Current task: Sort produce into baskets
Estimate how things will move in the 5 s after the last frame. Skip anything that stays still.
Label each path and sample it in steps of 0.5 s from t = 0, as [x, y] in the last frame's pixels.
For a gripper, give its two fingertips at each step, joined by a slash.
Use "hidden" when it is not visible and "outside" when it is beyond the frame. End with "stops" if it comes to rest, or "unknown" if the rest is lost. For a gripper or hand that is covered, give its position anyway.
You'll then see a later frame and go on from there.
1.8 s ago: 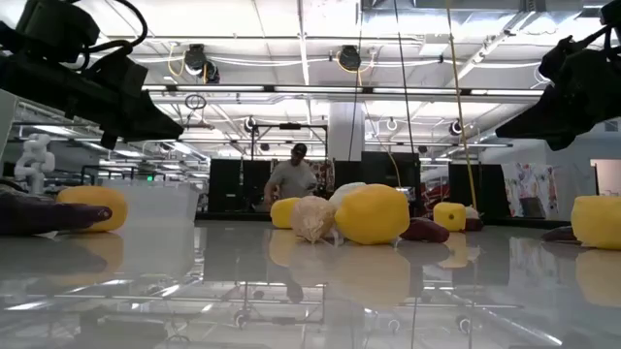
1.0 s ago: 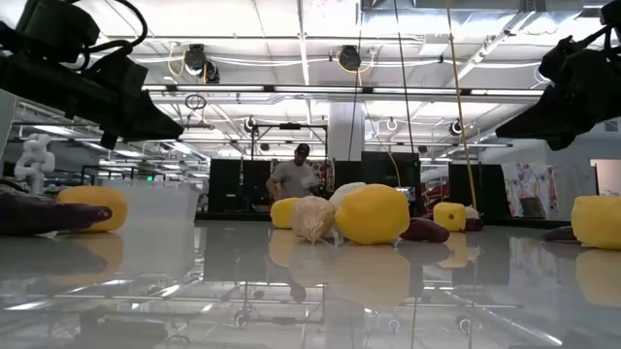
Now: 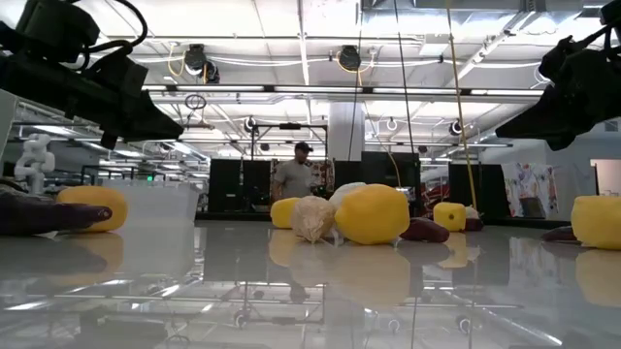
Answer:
robot's left gripper: [180, 136]/[183, 131] [180, 136]/[183, 131] [180, 136]/[183, 131] [180, 136]/[183, 131] [182, 133]/[186, 126] [182, 138]/[185, 129] [185, 89]/[184, 73] [146, 111]/[158, 94] [113, 138]/[127, 127] [88, 160]/[99, 154] [81, 177]/[103, 174]
robot's right gripper: [496, 135]/[496, 135] [496, 135]/[496, 135] [496, 135]/[496, 135] [496, 135]/[496, 135] [495, 133]/[495, 133] [486, 107]/[486, 107] [467, 74]/[467, 83] [429, 7]/[430, 27] outside/[373, 9] [327, 12]/[333, 40] [324, 17]/[330, 46]

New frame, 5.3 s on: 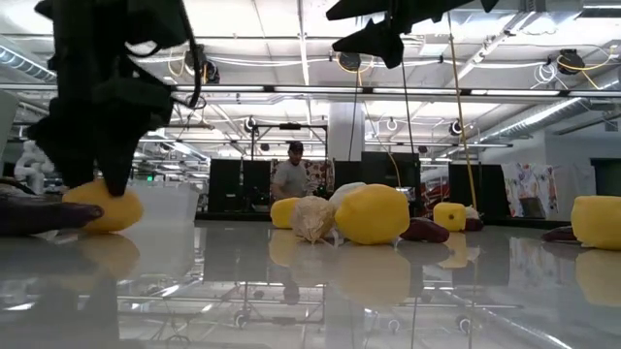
orange-yellow lemon: [102, 206] [108, 203] [117, 196] [136, 167] [154, 139] [149, 172] hidden hidden hidden hidden hidden
translucent plastic bin: [150, 203] [150, 203] [150, 203] [150, 203] [150, 203] [150, 203] [150, 203] [154, 203] [162, 203] stops
robot's left gripper: [80, 204]/[114, 198] [85, 221]/[112, 218] [110, 197]/[121, 192] [166, 124]/[180, 117] [142, 144]/[160, 145] [141, 177]/[162, 176] [146, 203]/[166, 203] [171, 213]/[188, 213] [183, 208]/[197, 209] [178, 190]/[198, 190] [221, 151]/[230, 142]
robot's right gripper: [325, 19]/[330, 48] [326, 30]/[332, 56] stops

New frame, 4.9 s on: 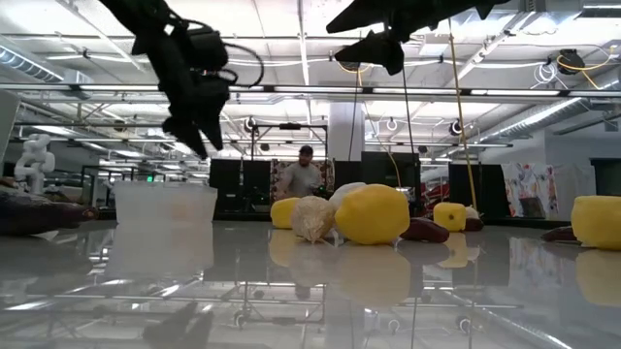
yellow corn piece: [292, 213] [292, 213] [292, 213] [292, 213] [289, 206] [270, 172] [213, 133] [184, 128] [173, 147] [166, 158] [165, 164]
robot's left gripper: [208, 156]/[221, 147] [282, 146]/[265, 151] [309, 186]/[293, 198] [299, 207]/[284, 217] [294, 217]/[282, 224] [276, 163]/[270, 162] [221, 106]/[222, 101] [155, 166]/[167, 164] [162, 165]/[179, 161] stops
robot's right gripper: [325, 32]/[333, 58] [326, 35]/[337, 66] [333, 37]/[343, 71] [339, 41]/[348, 75] [342, 48]/[352, 81] [342, 49]/[353, 82] [340, 51]/[351, 82] [337, 59]/[348, 85] [337, 59]/[345, 82] [338, 55]/[345, 81] [335, 41]/[346, 77]

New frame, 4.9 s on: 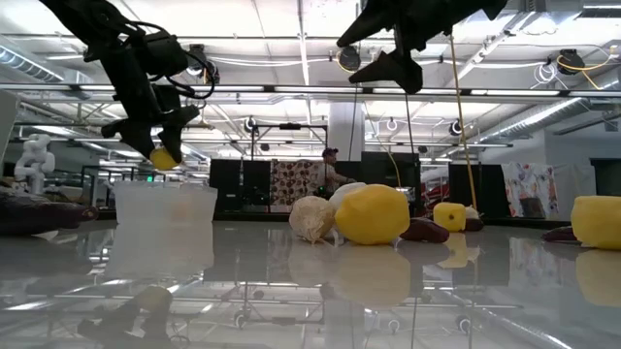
yellow corn piece: [165, 158] [166, 188] [169, 202] [170, 208] stops
yellow corn piece: [606, 222] [606, 222] [606, 222] [606, 222] [606, 222] [606, 222] [606, 222] [606, 222] [606, 222] [605, 222] [550, 191]
robot's left gripper: [160, 163]/[179, 161] [158, 177]/[177, 177] [167, 168]/[191, 164] [253, 104]/[267, 75] [283, 90]/[297, 56] [287, 94]/[298, 64] stops
robot's right gripper: [335, 46]/[346, 79] [339, 7]/[351, 57] outside/[379, 44] [462, 47]/[473, 86] [517, 80]/[545, 103] [558, 114]/[610, 124] [561, 176]/outside [564, 206]/outside [575, 219]/outside [596, 219]/outside [526, 182]/[554, 187]

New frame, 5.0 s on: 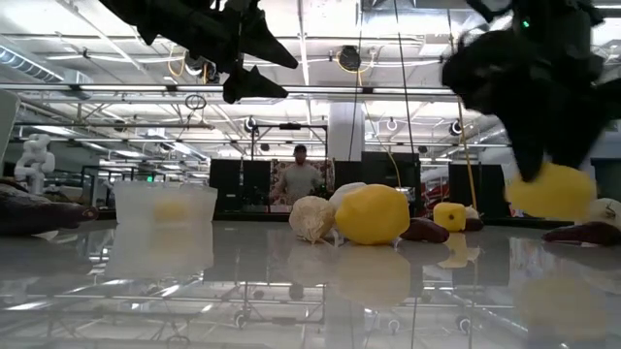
yellow corn piece: [170, 208] [170, 208] [170, 208] [170, 208] [170, 208] [159, 208] stops
yellow corn piece: [550, 191] [397, 132] [287, 103] [223, 110] [190, 143] [180, 195] [177, 207] stops
robot's left gripper: [287, 94]/[296, 65] [250, 110]/[262, 89] [136, 86]/[158, 82] [113, 95]/[145, 86] [112, 97]/[148, 85] [120, 94]/[141, 87] [157, 80]/[165, 66] [204, 62]/[212, 38] [312, 29]/outside [389, 79]/[415, 33] [395, 104]/[415, 58]
robot's right gripper: [526, 182]/[554, 187] [344, 109]/[363, 126] [296, 86]/[308, 99] [216, 98]/[225, 110] [184, 124]/[197, 135] [186, 130]/[205, 149] [211, 118]/[236, 136] [315, 77]/[338, 89] outside/[415, 11] outside/[465, 35] [461, 48]/[479, 83]

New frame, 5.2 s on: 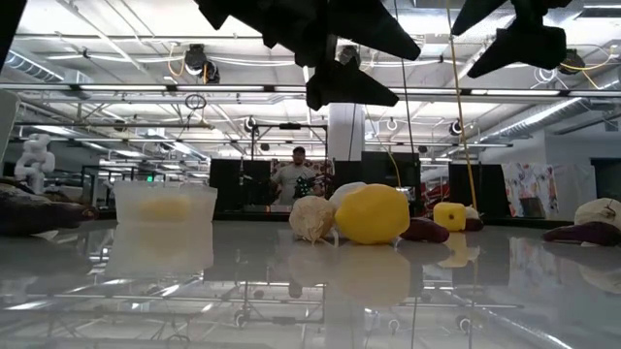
yellow lemon: [372, 214] [372, 214] [372, 214] [372, 214] [372, 214] [375, 214] [379, 214] [384, 197] [394, 111] [318, 124] [242, 137]
robot's left gripper: [396, 102]/[416, 55] [390, 91]/[422, 28] [363, 100]/[394, 42] [359, 168]/[398, 140] [360, 183]/[400, 168] [367, 214]/[409, 204] [370, 216]/[407, 206] [375, 215]/[401, 208] [385, 113]/[407, 91] [258, 76]/[271, 68] [190, 114]/[202, 115]
robot's right gripper: [452, 37]/[468, 77] [471, 32]/[466, 70] [484, 5]/[479, 58] [472, 5]/[474, 56] [472, 6]/[474, 57] [471, 5]/[475, 57] [466, 7]/[471, 57] [465, 7]/[472, 57] [465, 7]/[472, 57] [463, 5]/[471, 56] [464, 33]/[474, 86]

